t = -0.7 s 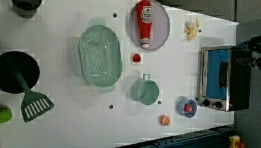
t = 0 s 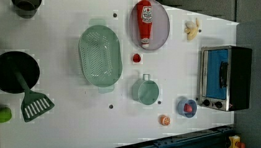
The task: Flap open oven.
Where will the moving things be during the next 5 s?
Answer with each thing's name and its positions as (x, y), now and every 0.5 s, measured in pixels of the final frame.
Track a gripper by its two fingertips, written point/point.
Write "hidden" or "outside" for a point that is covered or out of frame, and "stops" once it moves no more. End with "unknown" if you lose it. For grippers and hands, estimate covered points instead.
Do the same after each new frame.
blue oven door with black handle: (216, 74) (216, 74) (216, 74) (216, 74) (216, 74) (216, 74) (216, 74) (214, 74) (205, 74) (196, 73) (195, 73)
robot gripper: outside outside outside (245, 82)/(245, 80) (234, 78)/(234, 76) (226, 76)/(226, 74) (222, 76)/(222, 74) (217, 75)/(217, 73) (201, 75)/(201, 73) (186, 74)/(186, 72) (182, 71)/(182, 69)

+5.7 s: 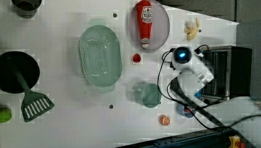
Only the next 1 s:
robot gripper: (176, 67)/(176, 65) (187, 54)/(187, 50) (205, 54)/(205, 51)

